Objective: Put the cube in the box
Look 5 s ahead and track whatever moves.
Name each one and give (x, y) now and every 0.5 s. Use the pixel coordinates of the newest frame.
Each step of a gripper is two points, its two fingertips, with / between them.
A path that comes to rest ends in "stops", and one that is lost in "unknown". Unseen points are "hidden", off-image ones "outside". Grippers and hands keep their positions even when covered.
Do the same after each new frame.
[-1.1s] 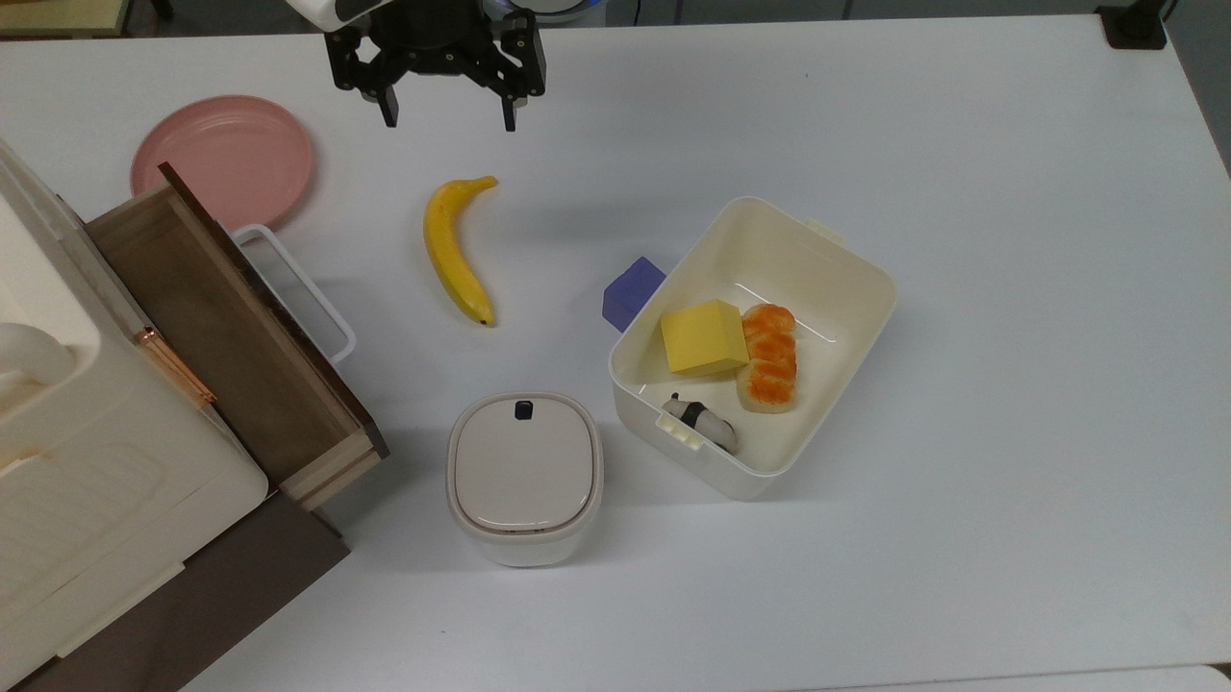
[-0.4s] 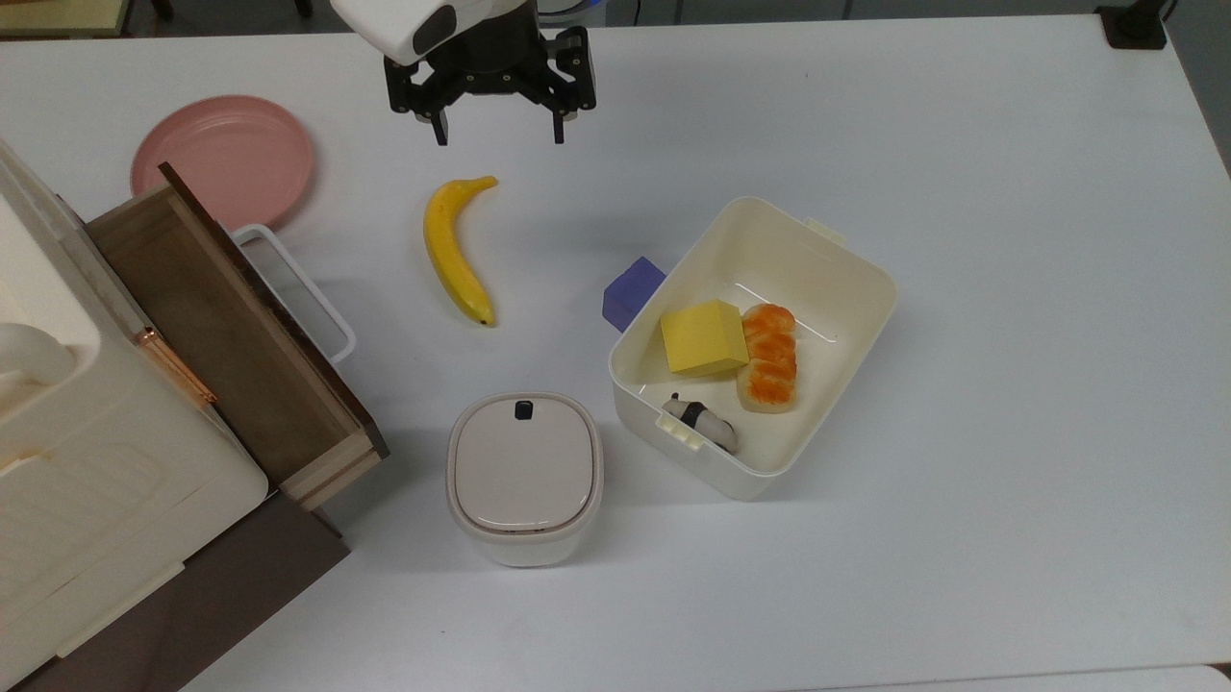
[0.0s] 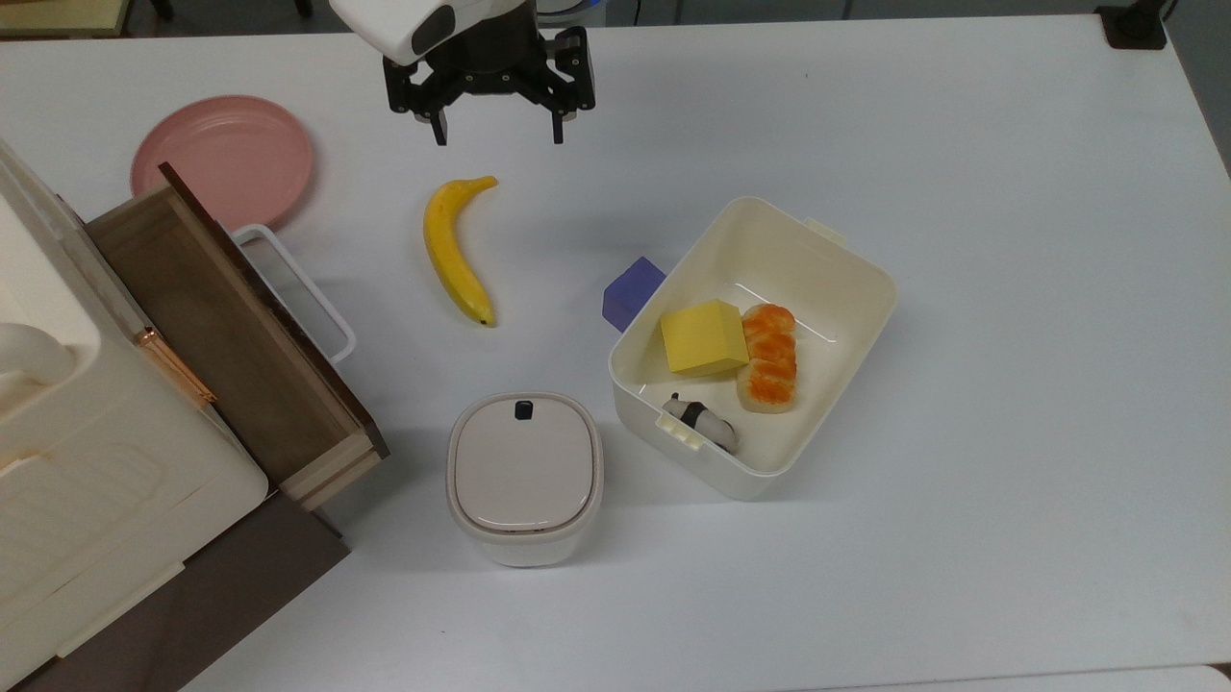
purple cube: (637, 298) (637, 298) (637, 298) (637, 298) (637, 298) (637, 298) (632, 297) (625, 294) (589, 249) (661, 257) (712, 292)
gripper: (446, 137)/(551, 135) (447, 143)/(552, 135) (459, 172)/(550, 132) (499, 232)/(570, 177) (572, 265)/(628, 208) (600, 302)/(653, 249) (618, 316)/(660, 277) (595, 308)/(635, 274) (543, 255)/(592, 218) (644, 263)/(693, 223) (703, 311)/(766, 264)

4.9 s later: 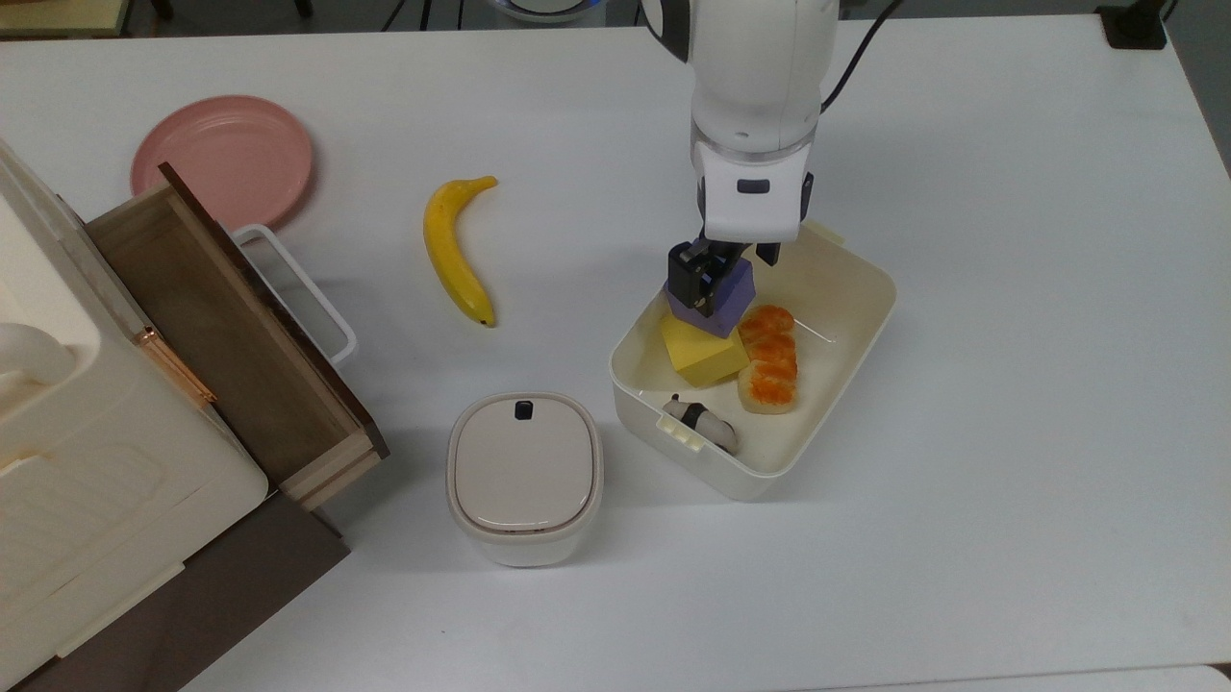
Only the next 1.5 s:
gripper: (704, 310)/(764, 263) (684, 299)/(760, 251) (538, 221)/(631, 189) (485, 179)/(589, 171)

